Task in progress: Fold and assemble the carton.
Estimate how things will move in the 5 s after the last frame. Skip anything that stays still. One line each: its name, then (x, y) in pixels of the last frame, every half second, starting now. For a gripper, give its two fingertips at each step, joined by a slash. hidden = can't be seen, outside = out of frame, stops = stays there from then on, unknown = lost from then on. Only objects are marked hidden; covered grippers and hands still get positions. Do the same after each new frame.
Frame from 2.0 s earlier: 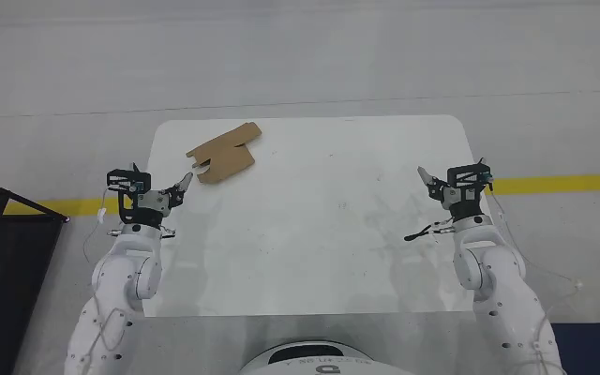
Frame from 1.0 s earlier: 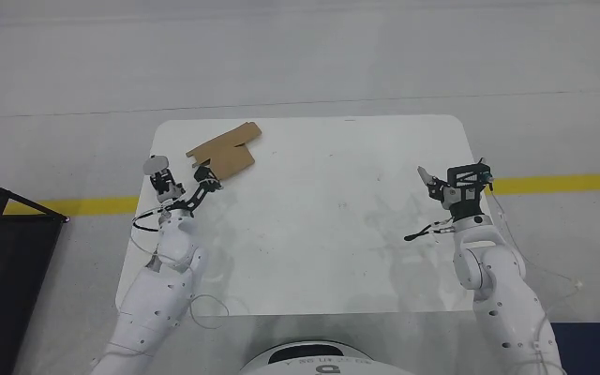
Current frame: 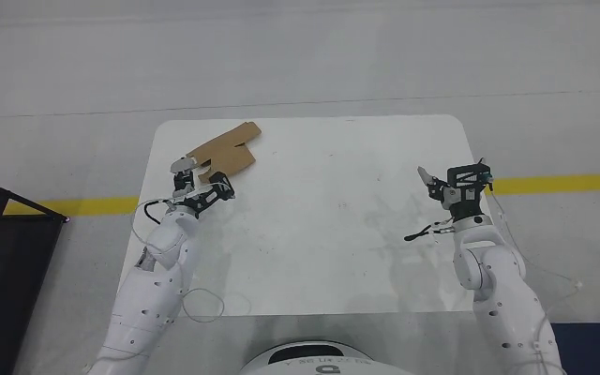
brown cardboard carton: (225, 152) (226, 149) (228, 146) (228, 146) (228, 144) (221, 116) (255, 124) (269, 122) (283, 120) (294, 113) (302, 110)
robot's left gripper: (182, 157)/(205, 195) (195, 158)/(211, 189) (208, 160)/(217, 181) (215, 162)/(222, 182) (221, 162)/(225, 171) (210, 141)/(211, 141) (227, 152)/(228, 152) (244, 155)/(244, 156) (256, 157)/(256, 157) (258, 156)/(259, 157) (257, 163)/(257, 164)

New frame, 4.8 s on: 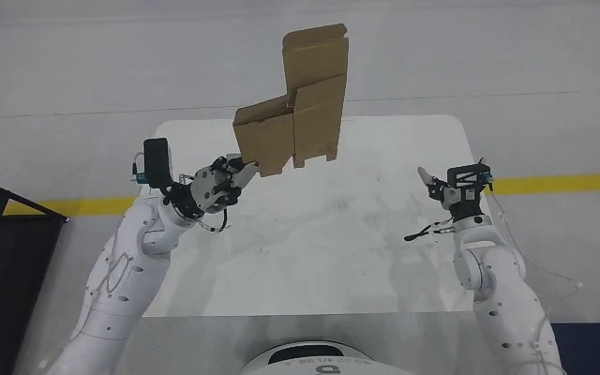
brown cardboard carton: (297, 105) (309, 117) (307, 134) (298, 137) (271, 100) (281, 128) (272, 123) (257, 83) (277, 94) (283, 96) (292, 100)
robot's left gripper: (259, 161)/(260, 162) (257, 159)/(257, 160) (254, 171)/(255, 171) (250, 181)/(250, 181) (231, 135)/(232, 135) (231, 165)/(231, 166) (233, 164)/(233, 164) (230, 125)/(230, 126) (249, 133)/(249, 133) (262, 130)/(262, 130) (263, 131)/(263, 131)
robot's right gripper: (417, 168)/(478, 159) (417, 168)/(479, 159) (417, 168)/(479, 159) (417, 168)/(479, 159) (417, 168)/(478, 159) (417, 168)/(479, 159) (412, 170)/(472, 159) (355, 191)/(388, 157) (342, 192)/(343, 152) (339, 151)/(325, 136) (344, 150)/(329, 135)

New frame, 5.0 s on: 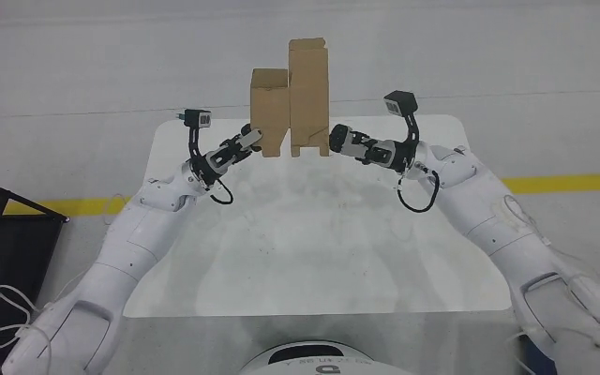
brown cardboard carton: (292, 100) (294, 102) (297, 104) (297, 125) (292, 147) (287, 158) (286, 160) (285, 157) (282, 157) (280, 157) (275, 160)
robot's left gripper: (263, 131)/(263, 131) (264, 132)/(264, 132) (266, 134)/(266, 134) (261, 128)/(257, 130) (246, 132)/(239, 154) (261, 141)/(260, 160) (263, 151)/(263, 152) (265, 148)/(266, 148) (271, 140)/(271, 140) (267, 134)/(267, 134) (270, 132)/(270, 133)
robot's right gripper: (344, 150)/(329, 135) (327, 144)/(321, 137) (323, 141)/(319, 137) (322, 141)/(322, 140) (316, 175)/(316, 174) (316, 180)/(316, 180) (317, 183)/(317, 182) (320, 176)/(329, 145) (299, 232)/(299, 183) (301, 226)/(300, 173) (305, 249)/(299, 192)

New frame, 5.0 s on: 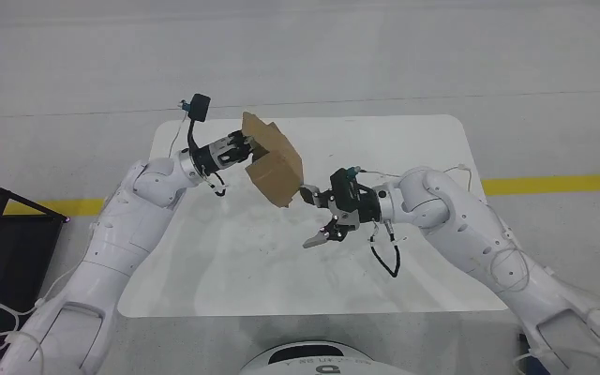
brown cardboard carton: (275, 160) (279, 147) (273, 159) (272, 159) (271, 161) (268, 168) (267, 165) (270, 165) (281, 174) (272, 170) (263, 165)
robot's left gripper: (270, 132)/(270, 133) (260, 118)/(260, 118) (255, 131)/(255, 131) (277, 137)/(277, 138) (268, 129)/(268, 130) (258, 133)/(258, 134) (268, 137)/(268, 137) (261, 128)/(261, 128) (284, 145)/(284, 145) (271, 134)/(271, 134) (276, 138)/(276, 138)
robot's right gripper: (305, 249)/(299, 192) (307, 244)/(302, 183) (355, 201)/(359, 142) (298, 221)/(297, 177) (300, 212)/(299, 166) (350, 177)/(368, 124) (316, 177)/(338, 128) (310, 184)/(332, 133) (301, 192)/(321, 139) (310, 191)/(331, 136) (312, 194)/(334, 138)

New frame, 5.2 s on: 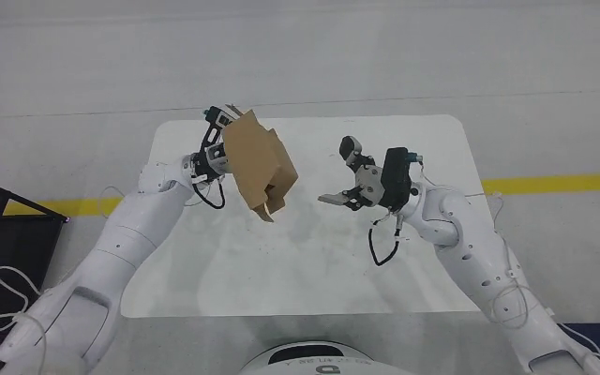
brown cardboard carton: (259, 163) (282, 171) (282, 162) (286, 165) (289, 167) (292, 169) (292, 170) (292, 174) (293, 170) stops
robot's left gripper: (269, 139)/(269, 139) (285, 150)/(284, 150) (286, 147)/(286, 146) (292, 164)/(292, 163) (291, 164)/(291, 164) stops
robot's right gripper: (318, 199)/(339, 140) (311, 213)/(331, 148) (304, 211)/(328, 145) (305, 201)/(334, 138) (295, 202)/(327, 139) (288, 192)/(324, 134) (287, 184)/(326, 130) (283, 178)/(323, 127) (291, 186)/(328, 131) (292, 181)/(331, 131) (298, 195)/(329, 140)

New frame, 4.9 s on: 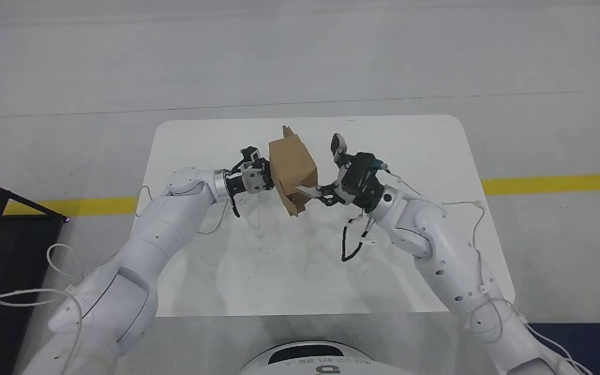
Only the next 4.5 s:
robot's right gripper: (294, 190)/(329, 136) (304, 215)/(325, 160) (297, 195)/(325, 147) (300, 211)/(324, 154) (295, 217)/(320, 158) (296, 197)/(329, 146) (294, 196)/(326, 145) (282, 211)/(318, 156) (284, 203)/(327, 152) (290, 188)/(335, 142)

